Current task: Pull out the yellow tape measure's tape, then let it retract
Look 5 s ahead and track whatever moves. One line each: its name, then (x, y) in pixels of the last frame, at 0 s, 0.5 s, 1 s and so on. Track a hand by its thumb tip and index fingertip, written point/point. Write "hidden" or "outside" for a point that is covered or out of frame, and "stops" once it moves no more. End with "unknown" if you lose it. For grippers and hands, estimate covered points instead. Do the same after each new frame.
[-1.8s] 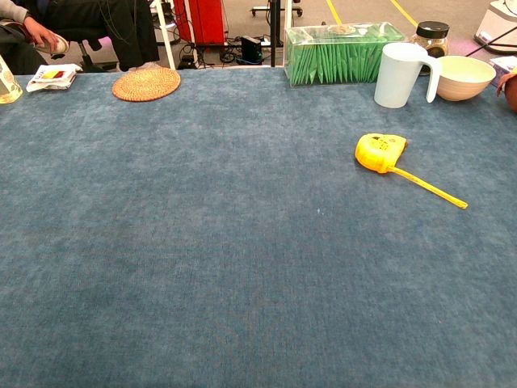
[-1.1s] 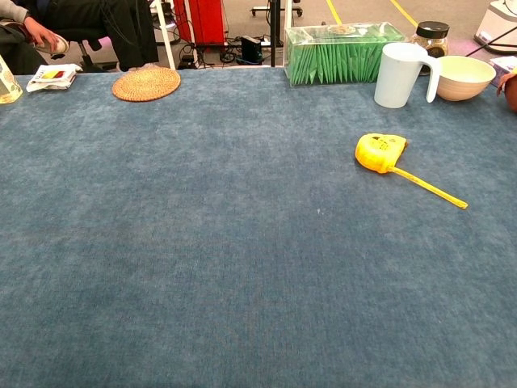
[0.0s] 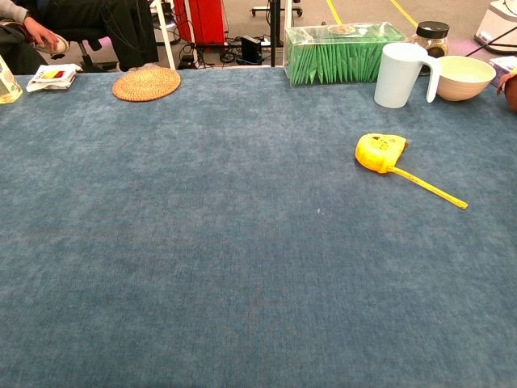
yellow tape measure: (381, 154) (381, 154) (381, 154) (381, 154) (381, 154) (381, 154) (381, 163) (382, 175) (380, 179) stops
right robot hand: outside (472, 103)/(445, 73) (435, 97)/(416, 77) (394, 98)/(384, 88) (370, 120)/(367, 109) (354, 144)/(355, 131) (346, 160)/(343, 144) (343, 179)/(332, 155) (359, 163)/(348, 140) (391, 168)/(383, 148) (384, 175)/(376, 155)

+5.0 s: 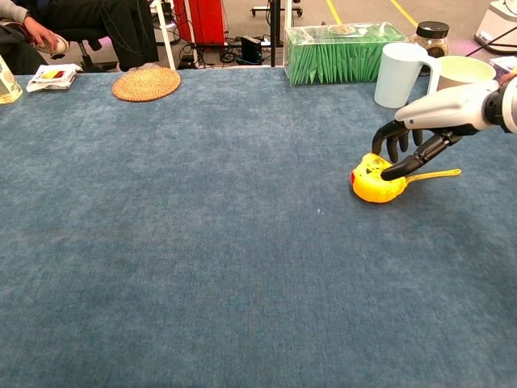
yellow tape measure: (379, 179) (375, 183) (372, 192) (372, 192) (369, 194) (366, 196) (366, 196) (364, 198) (372, 195) (389, 189) (394, 189)
right robot hand: (384, 175)/(376, 155) (364, 187)/(354, 162) (359, 189)/(345, 162) (389, 201)/(363, 158) (389, 213)/(357, 164) (385, 215)/(355, 169) (381, 222)/(354, 176) (376, 223)/(354, 179) (383, 218)/(365, 176) (398, 211)/(381, 171) (403, 210)/(380, 172)

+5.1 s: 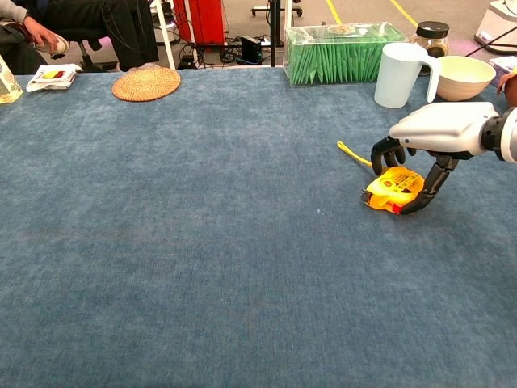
yellow tape measure: (393, 189) (399, 189) (402, 190) (402, 190) (402, 190) (402, 189) (396, 184) (383, 178) (371, 166) (375, 157) (373, 149)
left robot hand: outside outside outside outside outside outside outside outside (15, 105)/(32, 98) (88, 119)/(104, 98) (173, 130)/(187, 98)
right robot hand: (402, 211)/(378, 173) (429, 213)/(403, 167) (431, 206)/(402, 162) (412, 206)/(386, 162) (402, 210)/(384, 168) (404, 211)/(393, 168) (397, 207)/(389, 163) (386, 204)/(374, 156) (375, 194)/(361, 142) (378, 184)/(366, 133) (374, 176)/(364, 124)

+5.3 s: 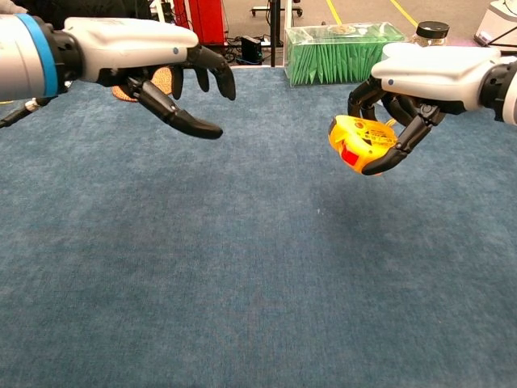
yellow tape measure: (364, 144) (364, 136) (356, 135) (346, 137) (341, 137) (343, 136) (332, 133) (331, 131) (333, 130) (335, 131) (336, 134)
left robot hand: (220, 133)/(232, 97) (231, 149)/(257, 101) (247, 147)/(261, 110) (247, 139)/(268, 106) (258, 143)/(282, 112) (265, 133)/(286, 105) (277, 132)/(296, 103) (285, 136)/(303, 103) (289, 134)/(304, 104) (291, 127)/(300, 108) (295, 119)/(296, 108)
right robot hand: (364, 171)/(355, 118) (365, 164)/(355, 110) (357, 164)/(347, 108) (349, 167)/(336, 108) (343, 167)/(331, 108) (345, 166)/(334, 107) (335, 164)/(324, 103) (333, 161)/(323, 101) (334, 159)/(324, 101) (337, 160)/(327, 103) (337, 163)/(327, 105)

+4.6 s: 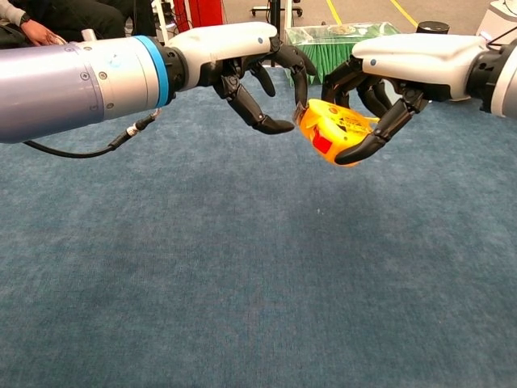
yellow tape measure: (336, 131) (336, 134) (338, 135) (351, 138) (363, 142) (380, 146) (396, 146) (408, 147) (417, 148) (411, 146) (385, 143)
left robot hand: (292, 126)/(301, 108) (296, 117)/(295, 108) (294, 116)/(292, 108) (276, 113)/(273, 106) (243, 114)/(242, 107) (195, 110)/(194, 103) (142, 108)/(140, 100) (107, 106)/(105, 98) (94, 104)/(91, 96) (110, 110)/(107, 102) (161, 121)/(159, 113)
right robot hand: (338, 160)/(328, 103) (337, 163)/(326, 106) (340, 163)/(330, 107) (352, 167)/(341, 111) (365, 169)/(353, 115) (383, 172)/(369, 119) (400, 172)/(385, 120) (413, 173)/(397, 121) (421, 173)/(405, 122) (415, 172)/(400, 120) (389, 170)/(374, 118)

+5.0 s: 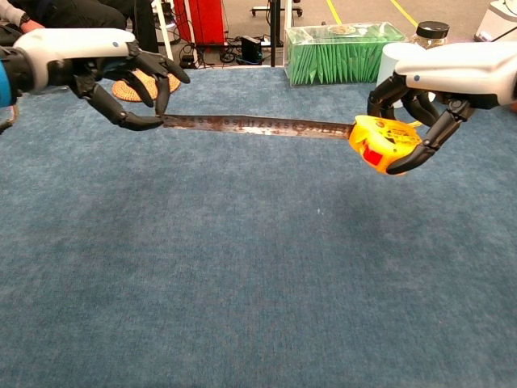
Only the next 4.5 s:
yellow tape measure: (385, 143) (371, 142) (379, 140) (389, 145) (391, 165) (386, 179) stops
left robot hand: (161, 121)/(159, 113) (219, 131)/(215, 123) (219, 134)/(249, 69) (143, 116)/(181, 47) (87, 105)/(132, 38) (66, 110)/(110, 42) (15, 107)/(28, 71) outside outside outside
right robot hand: (389, 170)/(374, 118) (373, 168)/(359, 117) (380, 166)/(368, 115) (389, 169)/(379, 121) (394, 186)/(382, 143) (400, 178)/(376, 133) (438, 117)/(448, 87) outside outside outside

